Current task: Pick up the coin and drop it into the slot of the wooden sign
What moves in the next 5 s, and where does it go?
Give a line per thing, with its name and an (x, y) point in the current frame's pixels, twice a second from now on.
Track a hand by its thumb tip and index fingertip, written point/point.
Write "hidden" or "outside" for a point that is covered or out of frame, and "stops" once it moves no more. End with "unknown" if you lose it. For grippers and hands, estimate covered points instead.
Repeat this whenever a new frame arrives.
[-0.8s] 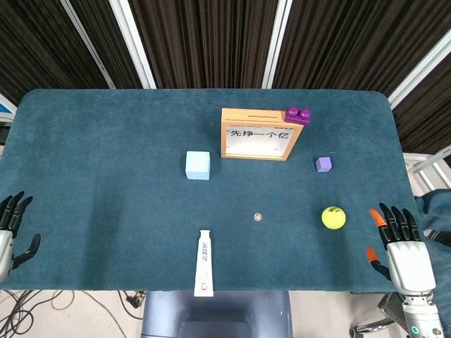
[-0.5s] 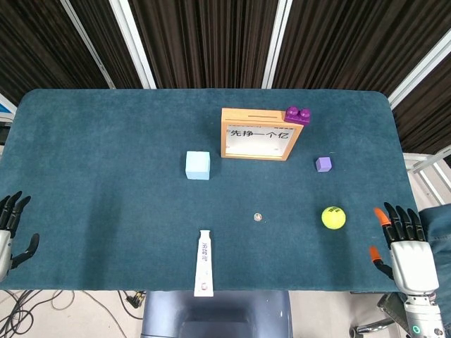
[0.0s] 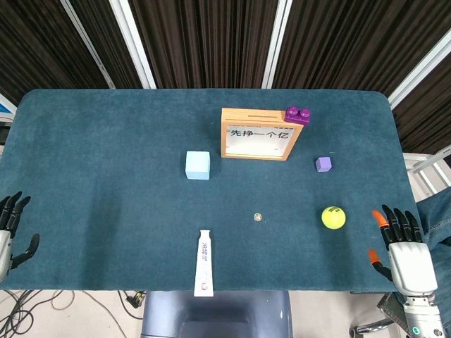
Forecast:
right robot hand: (370, 250)/(373, 211) (341, 246)/(336, 210) (296, 235)/(286, 206) (278, 227)/(269, 205) (270, 226)/(262, 208) (265, 226)/(258, 212) (263, 225)/(257, 214) (262, 225)/(256, 214) (263, 224)/(256, 214) (260, 223)/(258, 217) (258, 220)/(257, 216)

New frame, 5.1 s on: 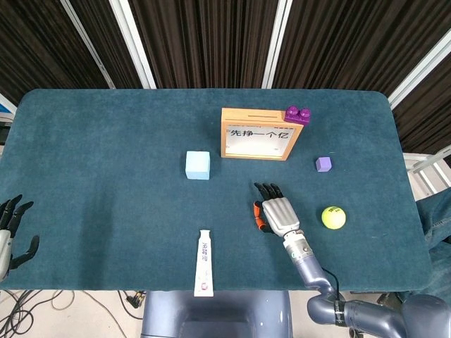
small metal coin: (257, 218) (261, 206) (281, 157) (272, 119) (271, 101) (271, 102) (269, 107) (269, 111) (269, 113) (269, 114) (265, 144)
right robot hand: (258, 219)/(256, 215) (262, 208)/(261, 204) (281, 158)/(281, 155) (272, 121)/(272, 117) (271, 103)/(271, 99) (271, 104)/(271, 100) (269, 109)/(269, 105) (270, 113)/(269, 109) (269, 115)/(269, 111) (270, 116)/(269, 112) (270, 119)/(268, 112)

